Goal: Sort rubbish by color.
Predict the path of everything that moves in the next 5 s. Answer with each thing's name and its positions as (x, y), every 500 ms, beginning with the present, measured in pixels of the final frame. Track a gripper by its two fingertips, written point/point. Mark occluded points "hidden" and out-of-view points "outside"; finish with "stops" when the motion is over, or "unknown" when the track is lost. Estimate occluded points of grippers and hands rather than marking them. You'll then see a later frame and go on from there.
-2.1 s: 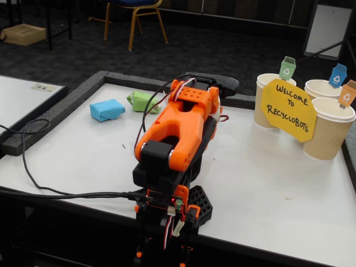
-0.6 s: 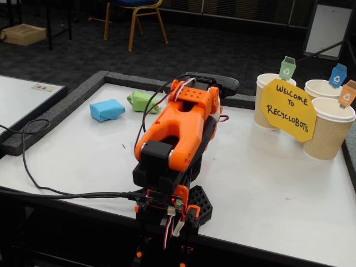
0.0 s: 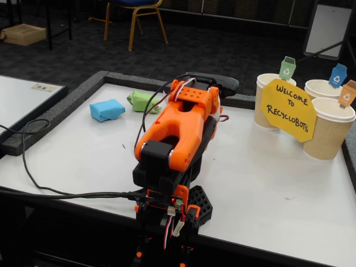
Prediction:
gripper: (204, 148)/(205, 147) (204, 148)/(204, 147) (204, 147)/(204, 147) (204, 147)/(204, 147) (204, 148)/(204, 147) (206, 139)/(207, 135) (210, 114)/(211, 109) (190, 69)/(191, 59) (164, 51)/(163, 41) (162, 50)/(162, 40) (169, 69)/(169, 61)

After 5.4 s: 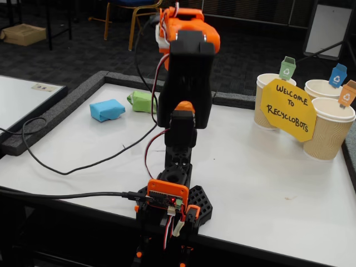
gripper: (175, 89)/(175, 83) (184, 105)/(185, 100) (184, 101)/(186, 93) (184, 109)/(185, 99) (187, 118)/(189, 109) (187, 118)/(188, 115) (187, 117)/(188, 115) (186, 114)/(186, 112) (189, 82)/(189, 80) (190, 62)/(191, 58) (193, 53)/(193, 49)

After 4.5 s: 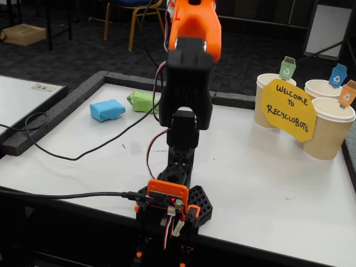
orange paper wad: hidden hidden (218, 42) (277, 45) (296, 57) (313, 67) (330, 78) (341, 84) (343, 81) hidden hidden
gripper: (190, 62)/(191, 58) (193, 53)/(193, 49) (211, 52)/(212, 47) (271, 57)/(273, 52) (290, 71)/(293, 66) (309, 93)/(311, 89) (324, 93)/(326, 89) (332, 92)/(334, 88) (335, 89)/(340, 81) (335, 89)/(342, 79) (322, 97)/(324, 94)

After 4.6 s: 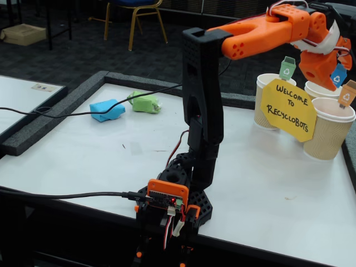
gripper: (335, 89)/(342, 79) (315, 89)/(317, 88) (224, 42)/(224, 41) (163, 54)/(163, 54) (155, 64)/(155, 64) (153, 63)/(153, 63) (144, 83)/(143, 80) (144, 86)/(144, 83) (145, 90)/(146, 83) (140, 98)/(140, 88) (148, 107)/(150, 100)

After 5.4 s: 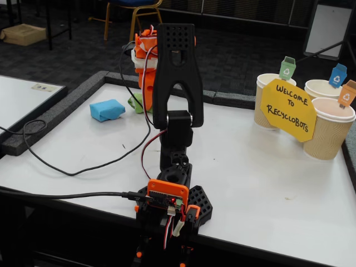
green paper wad: (145, 103) (151, 91) (191, 53) (224, 44) (245, 56) (257, 65) (257, 68) (257, 60) (259, 55) (261, 52) (266, 51)
gripper: (148, 109)/(149, 107) (154, 97)/(154, 95) (194, 56)/(194, 53) (219, 45)/(220, 42) (247, 70)/(248, 67) (257, 75)/(258, 72) (255, 77)/(256, 74) (249, 74)/(250, 71) (268, 40)/(269, 37) (269, 60)/(270, 58) (267, 55)/(268, 53)

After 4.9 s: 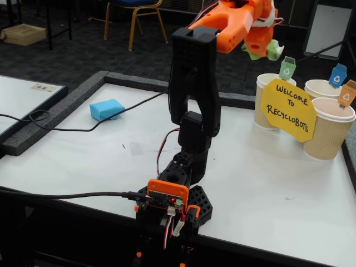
green paper wad: (263, 50) (277, 58) (280, 60) hidden hidden hidden hidden hidden hidden hidden hidden
gripper: (266, 54)/(267, 51) (281, 63)/(282, 61) (282, 64)/(284, 58) (281, 64)/(284, 54) (258, 66)/(259, 63) (219, 37)/(219, 37) (161, 56)/(161, 56) (146, 71)/(146, 71) (134, 84)/(133, 83) (122, 107)/(119, 103) (114, 102)/(108, 93)

